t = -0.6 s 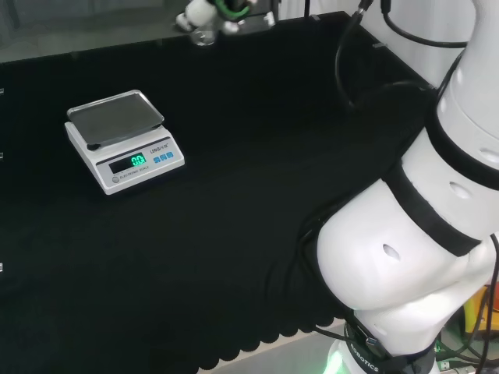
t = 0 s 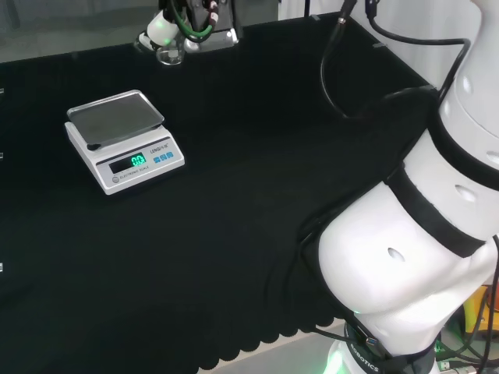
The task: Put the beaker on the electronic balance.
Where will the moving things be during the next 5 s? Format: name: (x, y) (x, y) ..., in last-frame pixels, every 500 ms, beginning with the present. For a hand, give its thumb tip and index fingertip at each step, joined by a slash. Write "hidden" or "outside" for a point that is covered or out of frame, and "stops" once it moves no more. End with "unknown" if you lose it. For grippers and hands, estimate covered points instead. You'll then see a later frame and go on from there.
clear glass beaker: (168, 36) (141, 42) (115, 48) (104, 54) (103, 62) (106, 71) (115, 82) (115, 89) (119, 97) (111, 101) (107, 108)
robot hand: (141, 44)/(178, 33) (115, 50)/(152, 39) (90, 57)/(126, 44) (80, 65)/(115, 51) (81, 72)/(114, 58) (86, 82)/(117, 67) (95, 95)/(126, 79) (96, 102)/(126, 85) (102, 109)/(130, 94) (93, 112)/(122, 97) (87, 116)/(118, 103)

